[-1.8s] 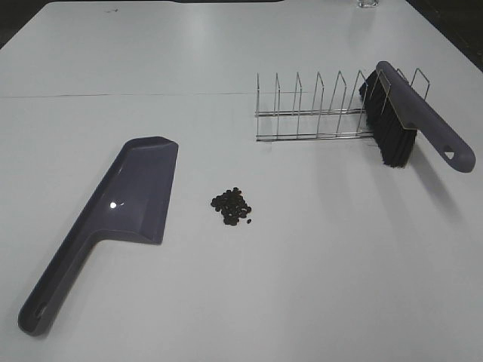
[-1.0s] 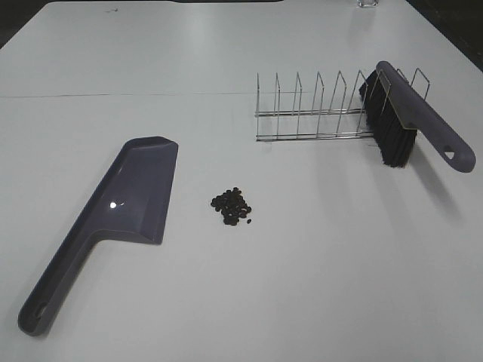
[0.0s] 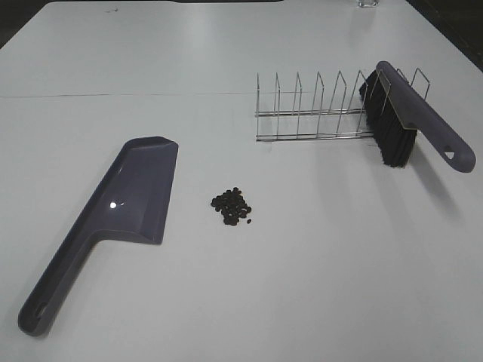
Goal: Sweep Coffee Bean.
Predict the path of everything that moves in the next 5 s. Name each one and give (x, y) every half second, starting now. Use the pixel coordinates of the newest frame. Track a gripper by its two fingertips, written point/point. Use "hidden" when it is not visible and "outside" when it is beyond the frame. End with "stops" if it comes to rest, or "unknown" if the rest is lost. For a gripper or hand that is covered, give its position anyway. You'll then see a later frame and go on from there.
left gripper: outside outside outside outside outside outside outside (60, 253)/(0, 243) (87, 261)/(10, 253) (100, 266)/(33, 257) (85, 262)/(57, 254)

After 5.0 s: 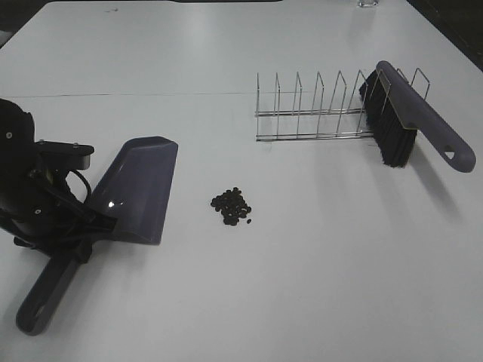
right gripper: outside outside outside outside outside (432, 90)/(481, 97) (404, 94)/(461, 100) (381, 103)/(438, 107) (377, 112)/(427, 113) (384, 117)/(421, 115) (390, 121)/(414, 117)

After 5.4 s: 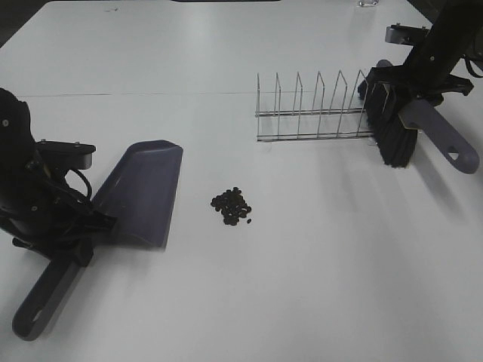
purple-gray dustpan: (109, 225) (108, 226) (108, 228) (118, 228) (123, 226) stops
purple-gray brush with black bristles: (411, 118) (432, 116) (466, 134) (412, 166) (344, 194) (284, 216) (236, 221) (162, 199) (189, 186) (265, 162) (306, 149)
dark coffee beans: (231, 207) (231, 207) (231, 207) (231, 207) (231, 207) (231, 207) (205, 203) (145, 193) (141, 192) stops
left gripper: (85, 266)/(58, 257) (85, 267)/(58, 258) (84, 270)/(57, 260) (94, 269)/(68, 259) (99, 267)/(73, 256) (96, 263)/(71, 253) stops
right gripper: (388, 121)/(413, 117) (408, 118)/(435, 114) (448, 134)/(478, 130) (386, 165)/(413, 159) (315, 192)/(340, 186) (255, 212)/(280, 207) (210, 212)/(236, 210) (151, 184)/(176, 189) (171, 171)/(198, 175) (237, 158)/(264, 155) (274, 150)/(301, 145)

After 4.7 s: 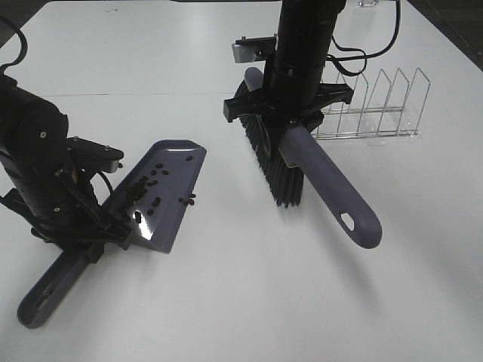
purple-gray brush with black bristles: (302, 157) (309, 141) (320, 158) (245, 201) (187, 192) (193, 148) (227, 113) (308, 131) (390, 145) (412, 161) (406, 161)
right gripper: (270, 156)/(297, 152) (277, 144)/(304, 139) (295, 161)/(321, 155) (217, 198)/(244, 194) (163, 184)/(189, 183) (170, 149)/(198, 146) (201, 115)/(229, 112) (276, 133)/(304, 128) (362, 149)/(390, 144) (383, 168)/(411, 162) (378, 169)/(405, 163)

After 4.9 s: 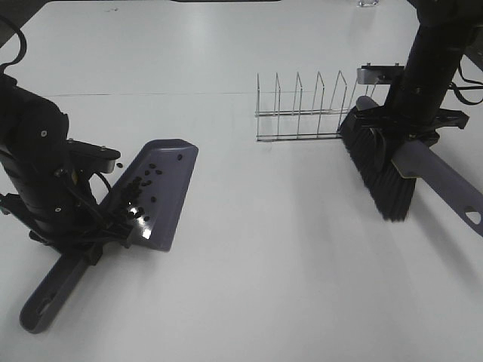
purple-gray dustpan: (118, 224) (118, 225) (116, 226) (115, 227) (115, 227) (118, 223) (134, 205) (147, 191) stops
purple-gray brush with black bristles: (408, 162) (398, 154) (379, 137) (367, 124) (368, 125) stops
dark coffee beans: (134, 194) (134, 195) (132, 195) (131, 196) (131, 196) (133, 193) (145, 180) (155, 170) stops
left gripper: (94, 265)/(68, 255) (94, 265)/(67, 256) (92, 267)/(66, 257) (91, 268)/(65, 259) (92, 269)/(65, 259) (95, 265)/(69, 256) (112, 246)/(87, 237) (128, 230)/(102, 222) (134, 228)/(85, 221) (83, 152)/(32, 149) outside
right gripper: (380, 170)/(406, 164) (371, 162)/(397, 157) (354, 143)/(379, 139) (339, 128)/(370, 126) (331, 109)/(382, 109) (342, 69)/(391, 72) outside outside outside (428, 23)/(480, 23) outside

